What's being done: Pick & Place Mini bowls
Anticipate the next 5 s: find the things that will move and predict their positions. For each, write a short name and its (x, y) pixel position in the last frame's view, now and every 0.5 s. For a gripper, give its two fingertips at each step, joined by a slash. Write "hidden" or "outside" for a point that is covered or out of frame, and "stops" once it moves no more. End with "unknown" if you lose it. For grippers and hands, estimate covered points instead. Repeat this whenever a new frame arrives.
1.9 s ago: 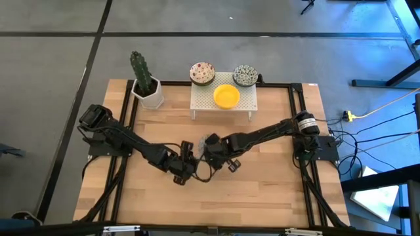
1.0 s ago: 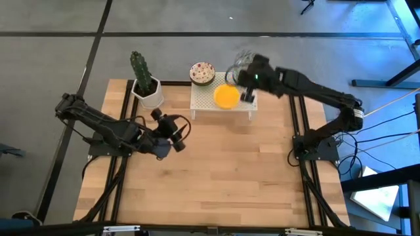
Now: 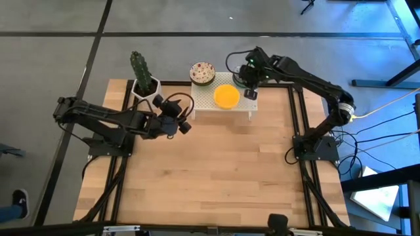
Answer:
robot's left gripper: (181, 100)/(188, 107) (181, 100)/(188, 107) (180, 101)/(186, 107) (180, 99)/(186, 106) (179, 100)/(186, 106) (179, 100)/(186, 106) (178, 99)/(184, 106) (177, 101)/(182, 108) (176, 102)/(180, 108) (176, 103)/(180, 107) (195, 118)/(196, 121)
robot's right gripper: (243, 82)/(244, 80) (243, 81)/(244, 78) (242, 81)/(244, 75) (244, 64)/(247, 60) (246, 64)/(249, 59) (241, 60)/(245, 56) (245, 57)/(249, 52) (251, 72)/(255, 68) (256, 76)/(259, 73) (246, 83)/(248, 79) (238, 135)/(238, 135)

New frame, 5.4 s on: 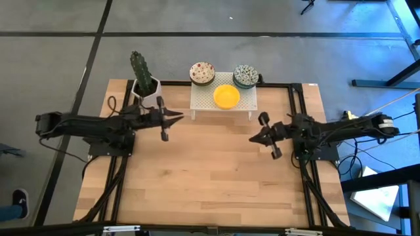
robot's left gripper: (184, 114)/(184, 117) (172, 112)/(172, 114) (171, 115)/(171, 117) (165, 114)/(166, 116) (164, 115)/(164, 117) (166, 119)/(166, 121) stops
robot's right gripper: (249, 140)/(249, 140) (258, 133)/(258, 133) (260, 135)/(259, 135) (259, 137)/(259, 137) (259, 136)/(259, 136) (259, 134)/(259, 133) (258, 141)/(258, 141) stops

